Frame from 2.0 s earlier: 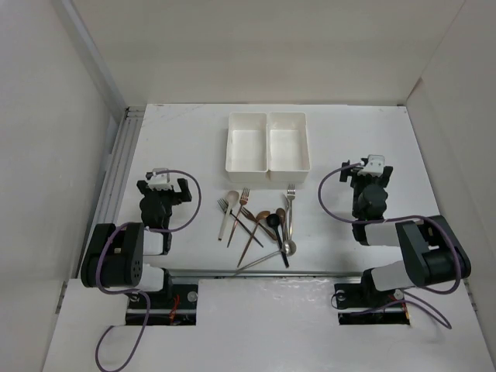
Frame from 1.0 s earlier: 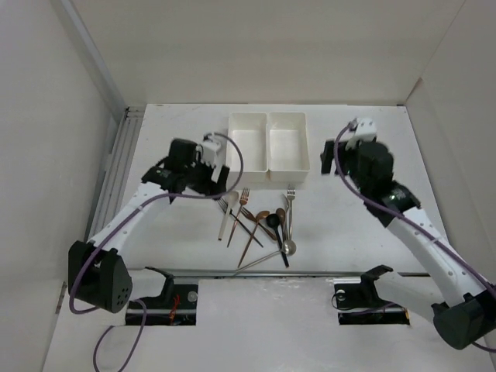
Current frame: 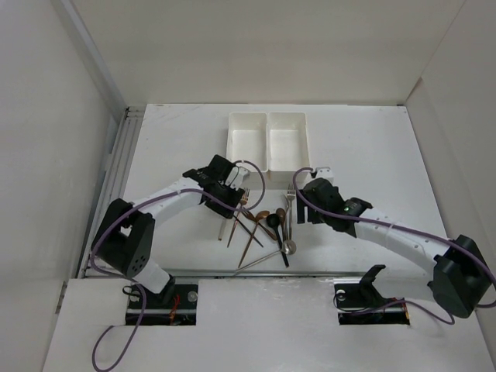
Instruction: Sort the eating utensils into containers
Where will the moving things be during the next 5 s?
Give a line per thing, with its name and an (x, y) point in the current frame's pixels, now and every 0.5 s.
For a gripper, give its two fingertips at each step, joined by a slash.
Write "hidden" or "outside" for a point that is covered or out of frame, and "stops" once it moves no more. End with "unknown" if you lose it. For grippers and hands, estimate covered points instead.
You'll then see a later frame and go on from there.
beige spoon: (228, 214) (223, 213) (223, 211) (248, 105) (245, 134) (247, 145) stops
black fork: (239, 222) (239, 222) (239, 222) (239, 222) (239, 222) (239, 222) (239, 222) (240, 221) (240, 220) (231, 212) (220, 204)
copper fork: (238, 215) (238, 215) (238, 215) (238, 215) (238, 215) (238, 215) (238, 215) (238, 215) (237, 215) (231, 209) (230, 208)
silver fork: (291, 211) (291, 211) (291, 211) (291, 211) (291, 212) (293, 213) (299, 191) (291, 132) (297, 146) stops
robot's left gripper: (222, 210)/(231, 216) (223, 216)/(226, 218) (223, 213)/(226, 214) (247, 109)/(250, 110) (240, 137)/(253, 140) (219, 163)/(236, 165) (224, 203)/(239, 205) (227, 209)/(242, 211) (230, 208)/(238, 209) (220, 199)/(226, 199) (199, 184)/(216, 185)
robot's right gripper: (299, 214)/(321, 212) (302, 210)/(323, 209) (300, 214)/(321, 212) (288, 206)/(310, 202) (291, 214)/(299, 212) (289, 209)/(289, 209) (303, 207)/(303, 207) (292, 122)/(292, 122) (280, 140)/(295, 138) (279, 142)/(296, 138) (283, 155)/(301, 150)

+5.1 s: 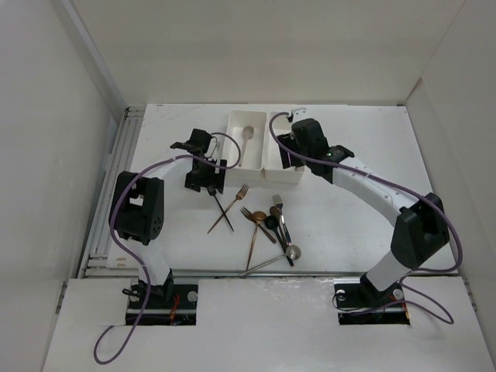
black fork: (218, 202) (218, 203) (212, 204) (206, 147) (269, 125) (286, 147) (277, 151) stops
copper fork: (229, 208) (229, 208) (229, 208) (229, 208) (229, 208) (229, 208) (229, 207) (227, 206) (222, 196) (267, 155) (279, 148)
robot's left gripper: (201, 190)/(222, 192) (218, 201)/(225, 202) (212, 201)/(214, 201) (206, 138)/(208, 138) (294, 114)/(296, 115) (262, 137)/(279, 143) (216, 206)/(233, 219) (228, 203)/(230, 204) (224, 193)/(225, 194) (280, 118)/(282, 119) (280, 134)/(293, 136)
robot's right gripper: (284, 157)/(302, 152) (292, 164)/(311, 160) (297, 157)/(317, 154) (295, 155)/(315, 151) (316, 146)/(337, 145) (316, 149)/(338, 148) (299, 163)/(321, 160) (311, 168)/(333, 166) (309, 172)/(331, 170) (301, 168)/(323, 165) (299, 186)/(320, 182)

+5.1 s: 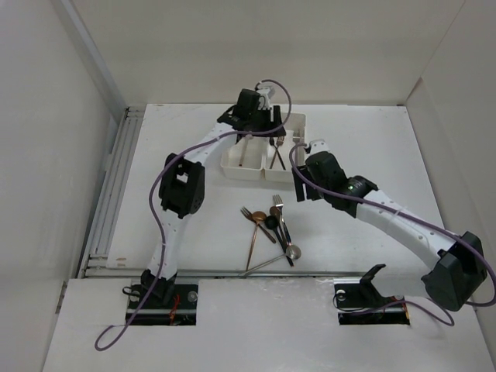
brown wooden spoon: (280, 225) (280, 225) (281, 222) (287, 219) (288, 220) (284, 220) (283, 219) (282, 215) stops
shiny wide-handled silver fork: (282, 219) (282, 219) (282, 217) (286, 215) (290, 218) (290, 221) (291, 220) (290, 217) stops
robot's left gripper: (271, 132)/(284, 132) (203, 139)/(220, 140) (200, 165)/(218, 167) stops
robot's right gripper: (298, 190)/(318, 185) (285, 216)/(292, 213) (279, 222)/(285, 220) (287, 216)/(287, 216) (283, 217)/(283, 217) (280, 216)/(285, 213) (286, 219)/(292, 215) (284, 220)/(290, 216) (291, 211)/(298, 206) (290, 221)/(297, 216) (283, 211)/(283, 211)

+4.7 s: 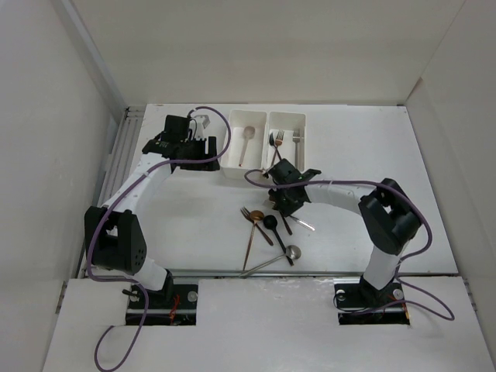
copper spoon: (252, 237) (252, 237) (252, 237) (252, 237) (253, 239) (245, 236) (247, 134) (250, 146) stops
brown wooden spoon: (282, 215) (279, 212) (279, 210) (279, 210) (284, 211) (284, 211) (284, 211) (284, 211) (285, 210) (289, 206) (242, 117)
shiny wide-handled silver fork: (289, 216) (294, 214) (289, 123) (293, 150) stops
robot's left gripper: (201, 166)/(218, 167) (202, 165)/(218, 167) (237, 204)/(251, 214) (242, 229)/(256, 239) (258, 234)/(260, 235) (250, 229)/(252, 231) (250, 129)/(252, 130) (247, 132)/(257, 134) (225, 131)/(239, 132) (212, 145)/(227, 145) (191, 150)/(205, 149)
robot's right gripper: (284, 214)/(288, 211) (290, 208)/(290, 208) (289, 120)/(289, 120) (282, 145)/(293, 145) (284, 134)/(299, 134) (288, 133)/(303, 133) (289, 150)/(307, 148) (282, 198)/(293, 195) (279, 205)/(284, 203) (286, 201)/(286, 201) (239, 109)/(239, 109)

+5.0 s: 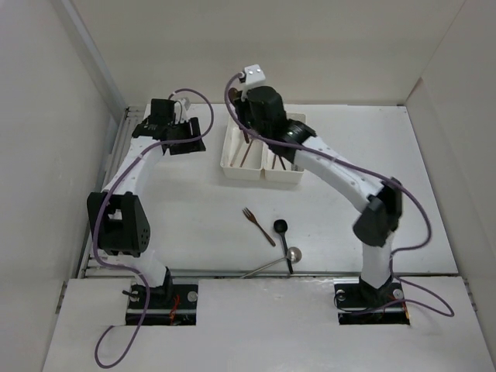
black spoon: (284, 244) (284, 244) (284, 244) (285, 243) (282, 218) (262, 150) (251, 141) stops
brown wooden spoon: (240, 115) (256, 151) (257, 154) (257, 154) (257, 154) (257, 154) (261, 155) stops
long silver spoon: (274, 262) (274, 262) (274, 262) (274, 263) (280, 263) (287, 271) stops
robot's left gripper: (191, 150)/(205, 149) (181, 150)/(198, 147) (182, 148)/(198, 145) (186, 151)/(202, 150) (220, 170)/(233, 179) (224, 172)/(237, 184) (235, 184)/(246, 199) (273, 231)/(276, 250) (291, 257)/(292, 277) (293, 256)/(296, 269) (303, 266)/(304, 269)
robot's right gripper: (239, 109)/(239, 109) (234, 143)/(252, 138) (274, 222)/(292, 213) (278, 241)/(288, 236) (282, 218)/(284, 218) (258, 138)/(260, 138) (242, 145)/(262, 142) (307, 139)/(333, 142) (335, 161)/(362, 166) (353, 180)/(378, 187) (355, 183)/(380, 191)

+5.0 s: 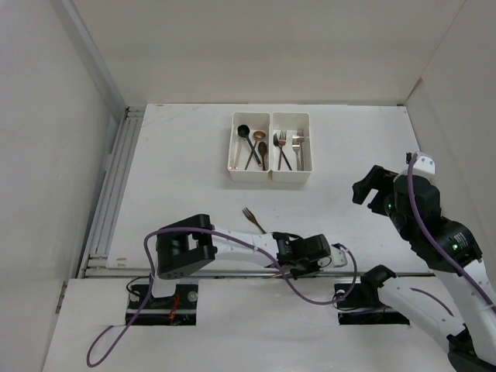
brown wooden fork: (259, 226) (259, 226) (259, 226) (259, 226) (259, 226) (259, 226) (259, 226) (259, 228) (251, 195) (290, 149) (294, 150)
long silver spoon: (288, 272) (294, 224) (261, 125) (254, 131) (257, 147) stops
robot's left gripper: (303, 266)/(304, 269) (301, 237)/(302, 239) (267, 93)/(269, 93) (256, 132)/(258, 132) (248, 130)/(264, 129) (235, 100)/(254, 100) (221, 103)/(239, 101) (218, 105)/(236, 102) (216, 104)/(235, 102) (202, 107)/(222, 104) (179, 110)/(204, 106)
robot's right gripper: (355, 183)/(380, 191) (349, 179)/(375, 186) (314, 159)/(339, 161) (262, 201)/(283, 191) (252, 223)/(269, 209) (254, 227)/(263, 219) (254, 230)/(258, 227) (258, 228)/(258, 228) (253, 201)/(253, 201) (293, 119)/(293, 119) (287, 136)/(310, 133)

